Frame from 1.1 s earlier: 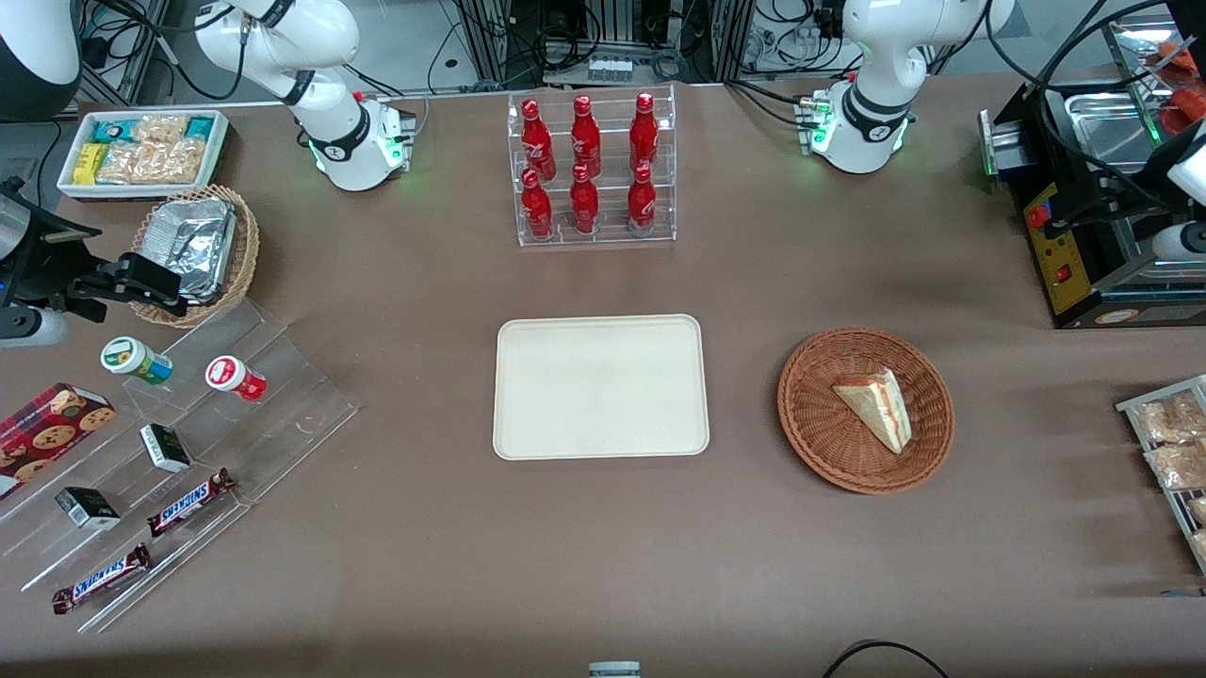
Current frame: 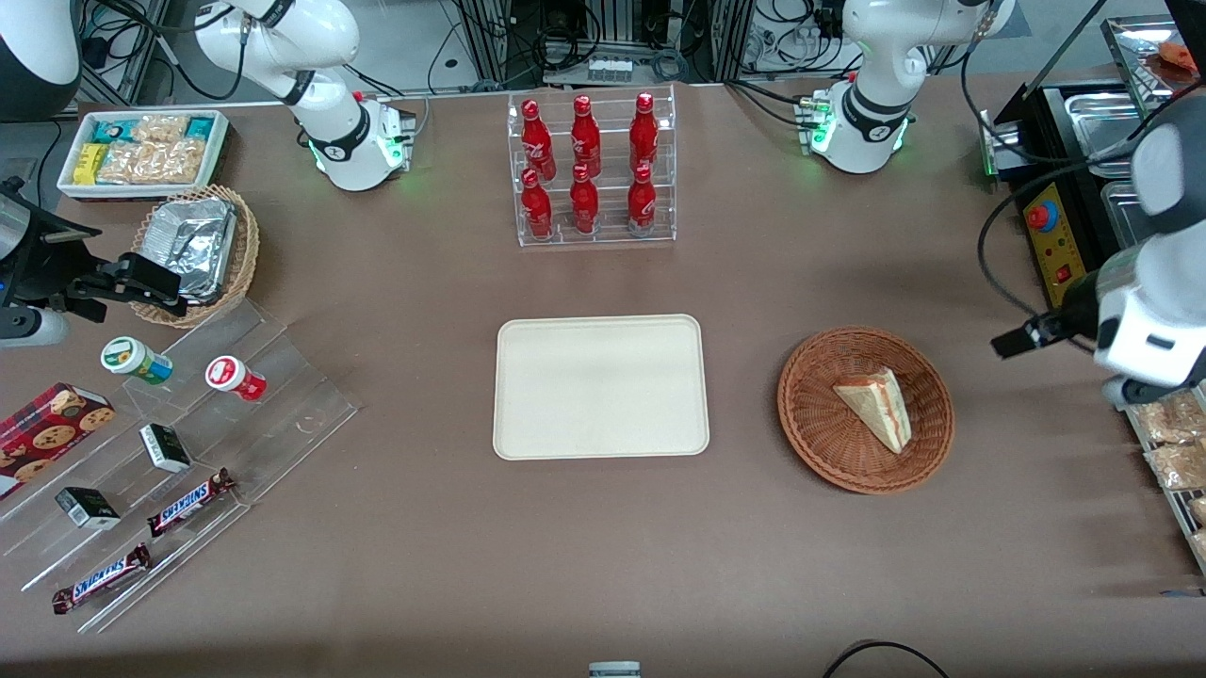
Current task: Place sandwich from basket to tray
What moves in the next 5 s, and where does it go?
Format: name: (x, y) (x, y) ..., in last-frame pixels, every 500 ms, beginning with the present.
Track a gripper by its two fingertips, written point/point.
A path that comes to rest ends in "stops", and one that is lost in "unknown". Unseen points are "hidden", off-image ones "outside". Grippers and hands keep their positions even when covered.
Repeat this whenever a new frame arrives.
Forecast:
triangular sandwich: (876, 407) (876, 407) (876, 407) (876, 407) (875, 404) (875, 402) (830, 395) (751, 385) (672, 374) (642, 371) (632, 371)
gripper: (999, 345)/(1062, 319) (938, 407)/(973, 364) (883, 406)/(910, 364) (876, 402)/(902, 361) (876, 400)/(893, 373) (880, 393)/(886, 385) (838, 376)/(846, 368) (731, 363)/(740, 357) (654, 349)/(663, 345) (628, 350)/(637, 347) (618, 355)/(638, 348)

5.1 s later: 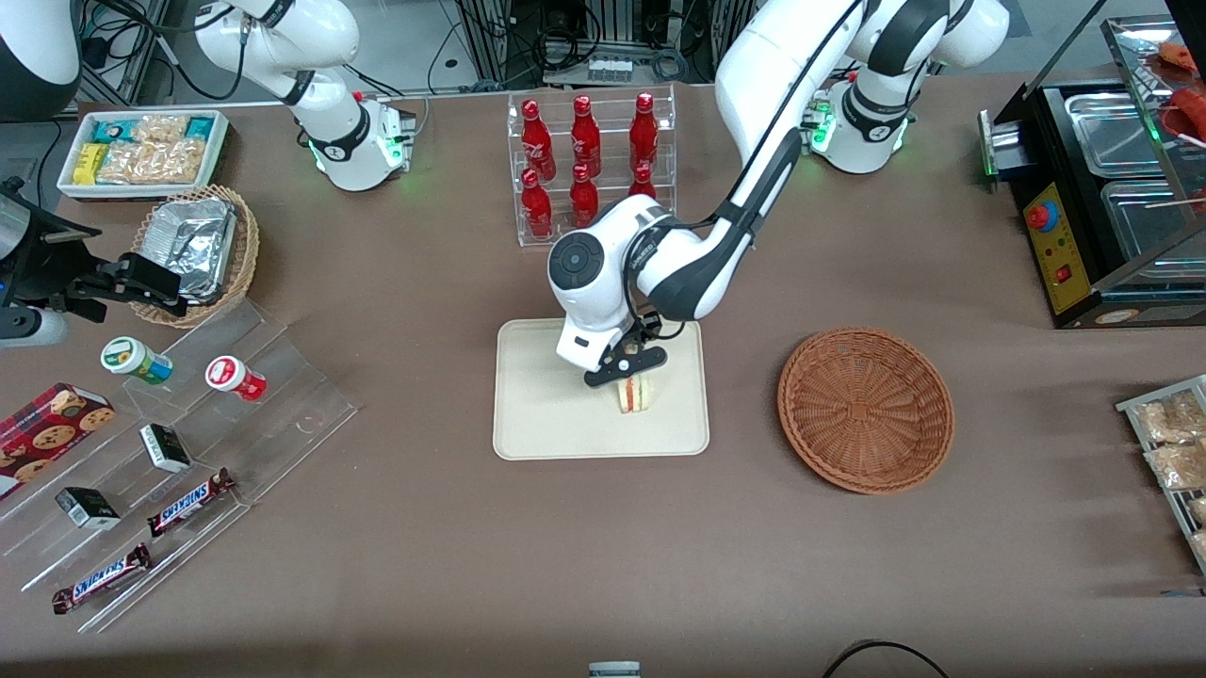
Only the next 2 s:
gripper: (615, 357)/(639, 348) (649, 348)/(705, 319) (807, 309)/(877, 279) (968, 280)/(1047, 263) (1047, 251)/(1125, 246)

